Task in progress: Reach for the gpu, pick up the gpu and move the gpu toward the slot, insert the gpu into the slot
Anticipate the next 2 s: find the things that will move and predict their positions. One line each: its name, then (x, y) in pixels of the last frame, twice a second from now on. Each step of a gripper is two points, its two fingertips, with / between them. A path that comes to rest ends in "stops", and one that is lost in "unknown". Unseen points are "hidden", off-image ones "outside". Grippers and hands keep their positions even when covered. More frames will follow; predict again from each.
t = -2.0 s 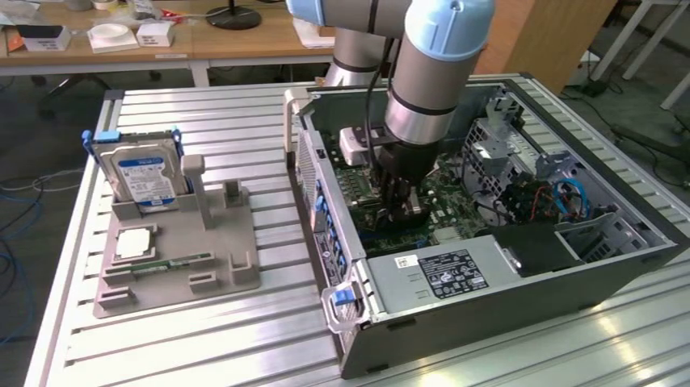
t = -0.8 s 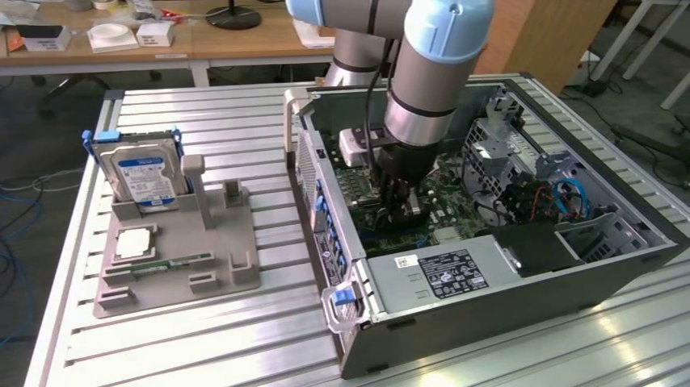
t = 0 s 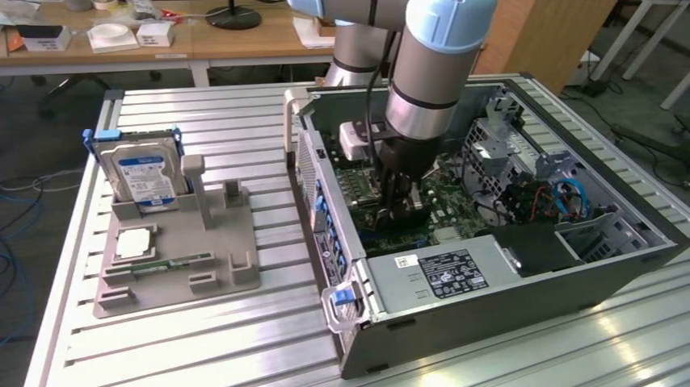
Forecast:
gripper: (385, 211)/(390, 223) (387, 205)/(392, 217) (389, 199)/(394, 211) (392, 203)/(393, 205) (392, 204)/(392, 204)

